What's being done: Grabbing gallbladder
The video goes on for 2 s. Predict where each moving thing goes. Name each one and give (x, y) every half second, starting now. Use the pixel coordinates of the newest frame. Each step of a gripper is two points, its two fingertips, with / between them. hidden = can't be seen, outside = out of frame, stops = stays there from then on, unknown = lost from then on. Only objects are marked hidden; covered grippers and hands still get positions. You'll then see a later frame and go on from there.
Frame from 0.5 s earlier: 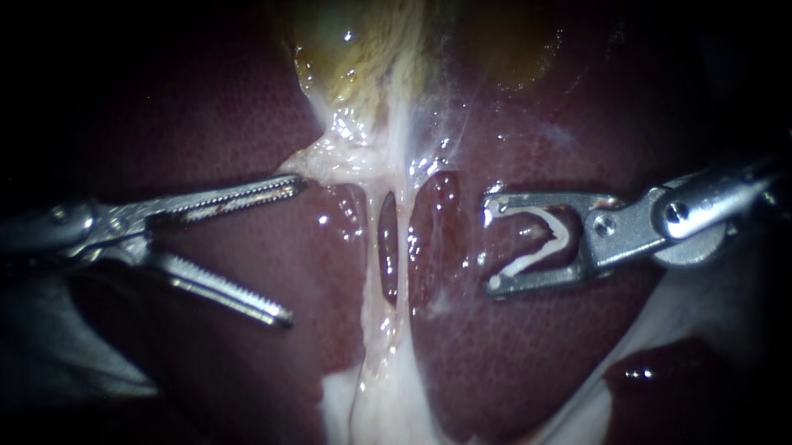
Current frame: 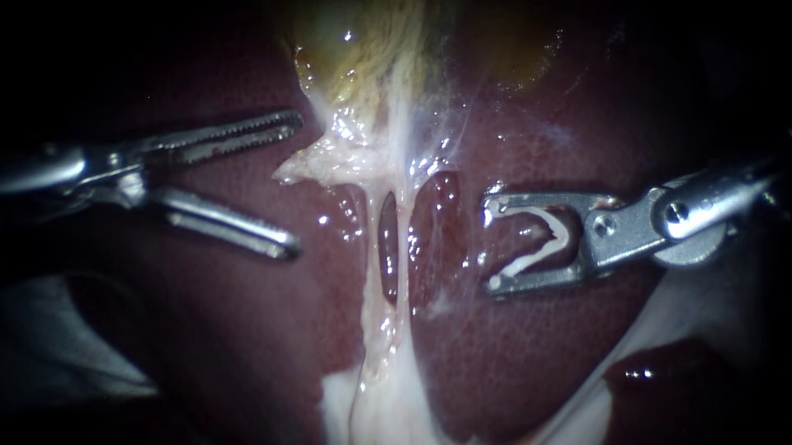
gallbladder: (366, 82) (366, 82) (369, 82) (366, 82) (351, 69)
left gripper: (299, 120)/(297, 250) (322, 126)/(327, 211) (334, 171)/(343, 197) (327, 172)/(330, 183) (287, 126)/(290, 137)

